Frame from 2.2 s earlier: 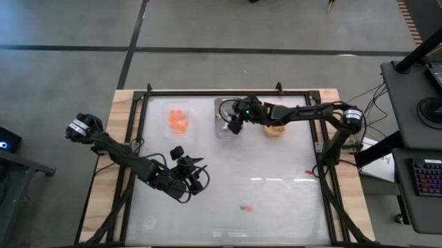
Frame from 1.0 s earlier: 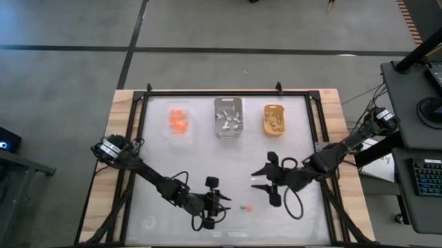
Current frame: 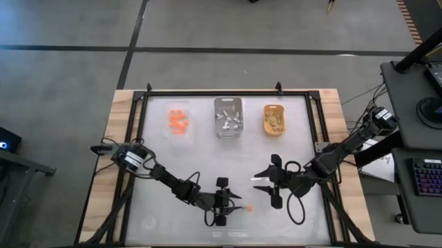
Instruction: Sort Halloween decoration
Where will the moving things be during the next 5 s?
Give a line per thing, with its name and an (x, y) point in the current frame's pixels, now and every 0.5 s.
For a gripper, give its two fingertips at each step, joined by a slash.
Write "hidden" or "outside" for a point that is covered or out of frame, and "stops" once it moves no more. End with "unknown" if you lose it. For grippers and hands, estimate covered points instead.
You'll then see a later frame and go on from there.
robot's left gripper: (242, 199)/(241, 207) (241, 200)/(241, 207) (242, 200)/(241, 208) (244, 203)/(244, 211) (244, 206)/(244, 207) (242, 205)/(242, 205) (232, 191)/(232, 191) (221, 182)/(221, 182) (223, 190)/(223, 190) stops
robot's right gripper: (254, 187)/(255, 177) (254, 187)/(255, 177) (254, 187)/(255, 177) (254, 187)/(255, 177) (254, 187)/(255, 177) (254, 187)/(255, 177) (251, 187)/(251, 178) (239, 195)/(239, 186) (236, 193)/(236, 184) (241, 201)/(242, 192) (243, 214)/(243, 205)

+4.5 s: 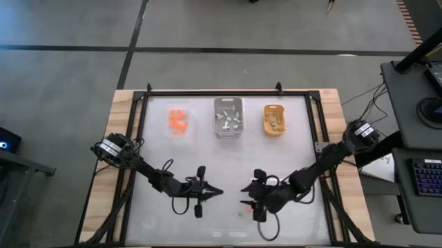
small gray skull decoration: (241, 214) hidden hidden hidden hidden hidden hidden hidden hidden hidden (274, 124)
robot's left gripper: (223, 192)/(223, 192) (224, 193)/(224, 193) (223, 192)/(223, 192) (223, 191)/(223, 191) (222, 190)/(222, 190) (208, 182)/(208, 182) (205, 180)/(205, 180) (206, 181)/(206, 181) stops
robot's right gripper: (241, 201)/(242, 192) (243, 214)/(243, 205) (246, 219)/(245, 210) (243, 217)/(242, 210) (240, 210)/(240, 210) (233, 183)/(233, 183) (270, 118)/(270, 118) (273, 117)/(274, 117) (264, 126)/(268, 123) (258, 178)/(259, 173) (258, 209)/(258, 205)

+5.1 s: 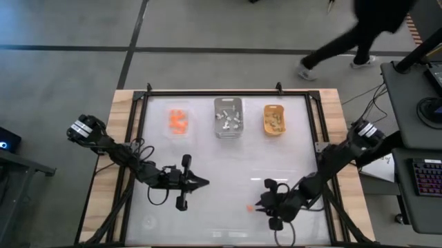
small orange pumpkin decoration: (250, 208) (250, 208) (250, 208) (250, 208) (249, 208) (239, 198) (220, 175) (202, 152) (185, 128) (185, 124) (185, 124)
robot's left gripper: (209, 183)/(209, 183) (210, 184)/(210, 184) (211, 184)/(211, 184) (211, 184)/(211, 184) (211, 184)/(211, 184) (206, 183)/(206, 183) (185, 159)/(185, 159) (175, 150)/(175, 150) (176, 150)/(176, 150) (178, 151)/(178, 151) (179, 144)/(179, 144)
robot's right gripper: (257, 210)/(257, 206) (251, 215)/(250, 208) (249, 213)/(249, 203) (250, 212)/(250, 205) (249, 209)/(249, 207) (246, 203)/(246, 203) (211, 159)/(211, 159) (184, 115)/(184, 115) (179, 119)/(180, 117) (186, 137)/(186, 132) (207, 141)/(207, 137)

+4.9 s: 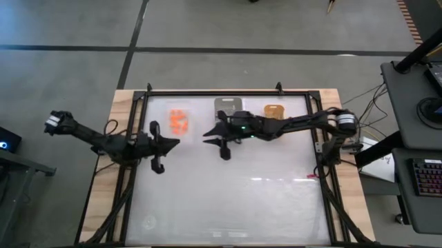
robot's left gripper: (179, 140)/(179, 140) (173, 142)/(173, 142) (170, 147)/(170, 147) (172, 140)/(172, 140) (174, 142)/(174, 142) (176, 143)/(176, 143) (177, 145)/(177, 145) (178, 146)/(178, 146) stops
robot's right gripper: (203, 141)/(203, 137) (221, 142)/(220, 138) (234, 145)/(234, 141) (255, 142)/(255, 139) (259, 142)/(259, 138) (268, 131)/(269, 129) (276, 134)/(277, 131) (278, 145)/(278, 142) (279, 156)/(279, 153) stops

